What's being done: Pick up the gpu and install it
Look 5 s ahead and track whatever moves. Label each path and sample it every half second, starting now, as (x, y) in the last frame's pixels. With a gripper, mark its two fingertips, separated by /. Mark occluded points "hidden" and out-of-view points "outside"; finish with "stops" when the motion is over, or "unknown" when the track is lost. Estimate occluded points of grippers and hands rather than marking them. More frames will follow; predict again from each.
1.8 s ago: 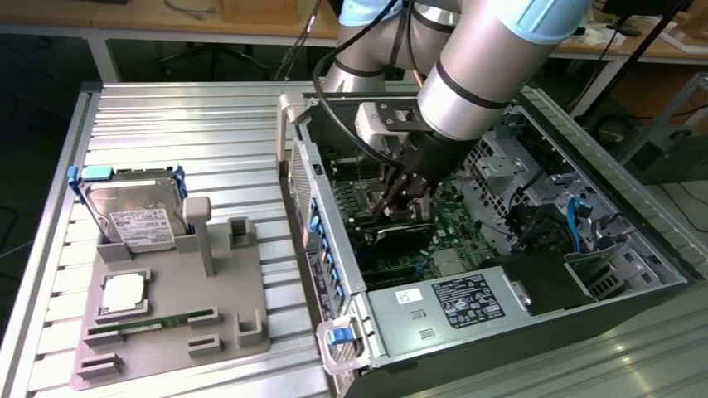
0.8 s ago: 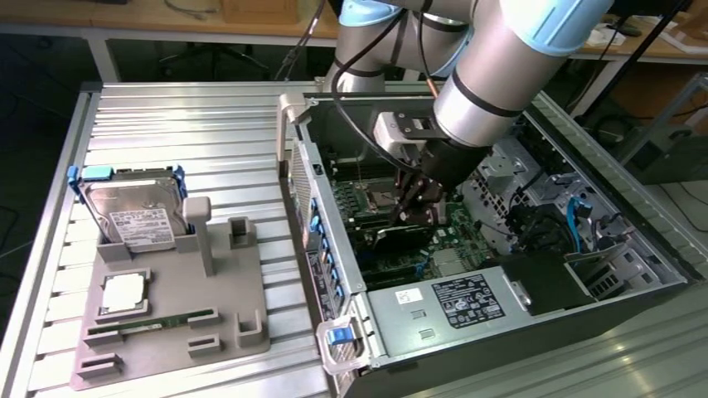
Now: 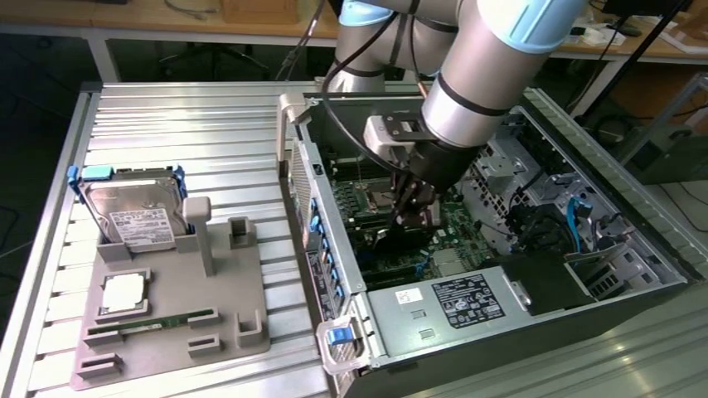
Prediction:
robot gripper: (404, 227)/(418, 232) (400, 227)/(414, 233) (396, 227)/(411, 233) (392, 228)/(407, 233) (393, 218)/(407, 224) (380, 216)/(394, 221) (365, 215)/(379, 221) (351, 214)/(365, 219) (347, 213)/(361, 218) stops

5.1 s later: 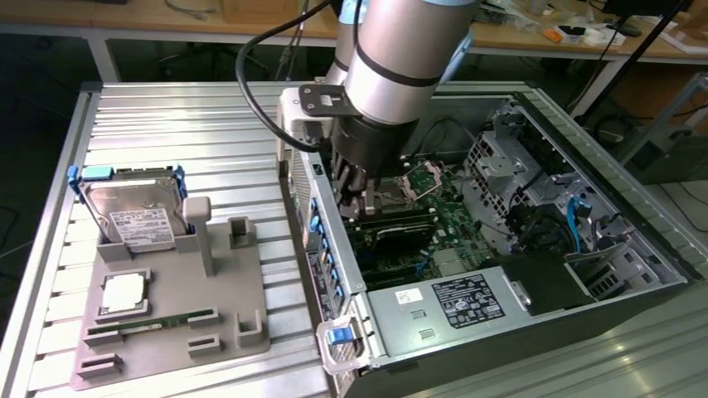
robot gripper: (345, 212)/(358, 218) (346, 213)/(359, 219) (350, 215)/(363, 221) (349, 218)/(362, 224) (347, 221)/(360, 227) (347, 221)/(359, 227) (347, 221)/(359, 227) (351, 220)/(363, 226) (363, 219)/(376, 224) (370, 217)/(383, 222) (369, 216)/(382, 222)

